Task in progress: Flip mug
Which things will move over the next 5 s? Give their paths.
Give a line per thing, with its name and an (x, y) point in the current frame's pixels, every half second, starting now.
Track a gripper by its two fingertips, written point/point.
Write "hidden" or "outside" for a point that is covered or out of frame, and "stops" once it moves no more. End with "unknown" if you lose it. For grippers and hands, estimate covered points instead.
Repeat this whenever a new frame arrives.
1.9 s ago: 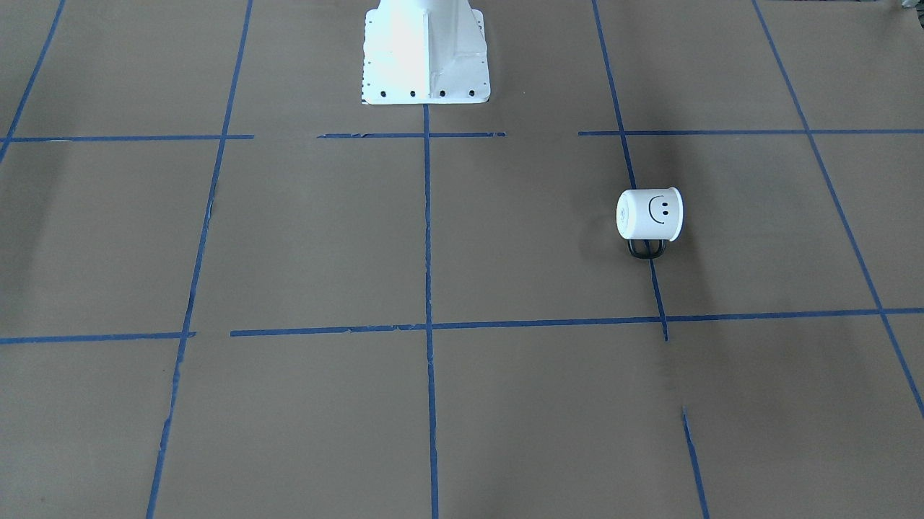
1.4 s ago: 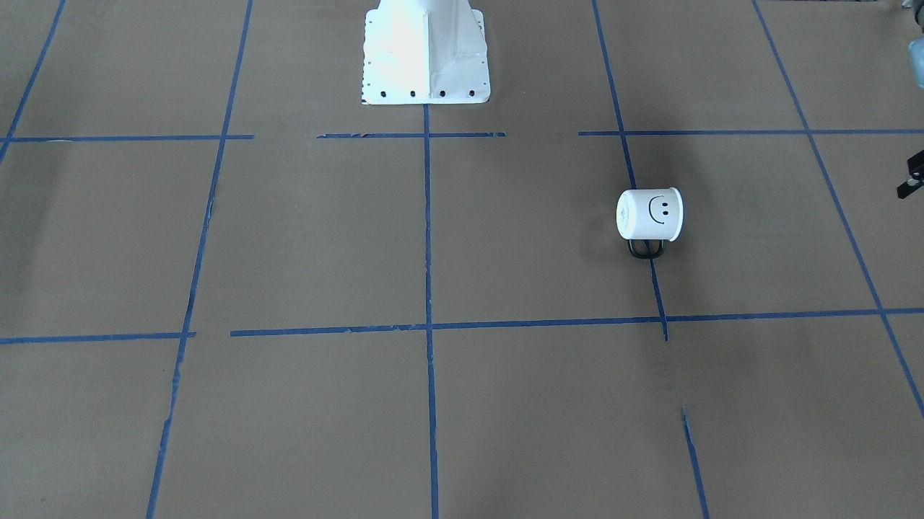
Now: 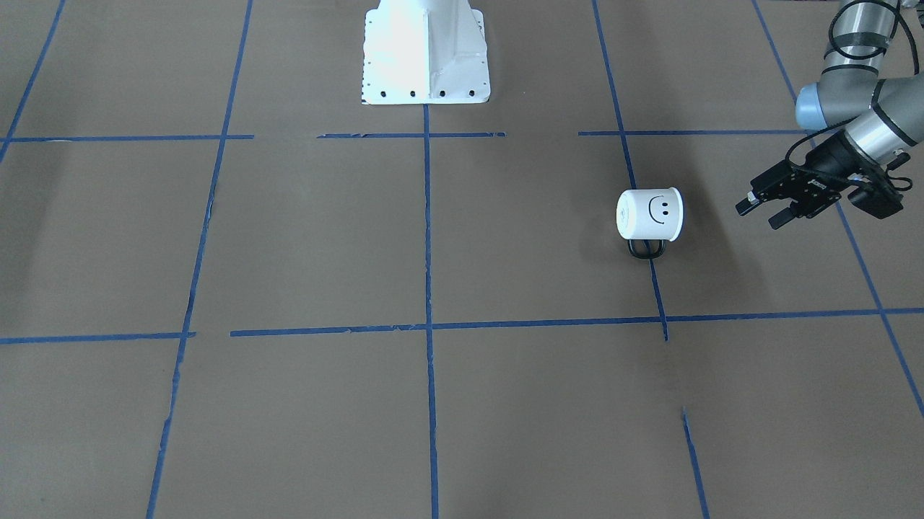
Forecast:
white smiley mug with black handle: (650, 216) (650, 216) (650, 216) (650, 216) (650, 216) (630, 213) (593, 218) (530, 214) (467, 211) (436, 209) (435, 210)
robot's left gripper: (770, 225)/(738, 212) (734, 209)/(712, 191) (697, 205)/(678, 184) (665, 209)/(647, 186) (648, 206)/(634, 189) (616, 194)/(615, 193) (578, 208)/(577, 207) (509, 230)/(507, 230) (436, 221)/(434, 221) (409, 217)/(407, 218) (421, 215)/(405, 223)

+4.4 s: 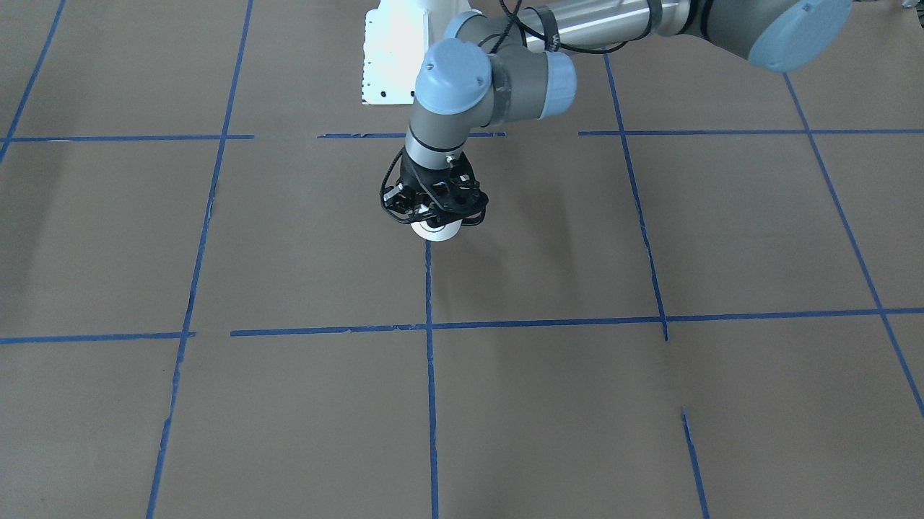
robot's left gripper: (408, 215)/(406, 216) (416, 219)/(411, 221) (430, 198)/(387, 215) (456, 182)/(405, 194) (599, 215)/(544, 213) (823, 239)/(759, 230) outside outside outside stops

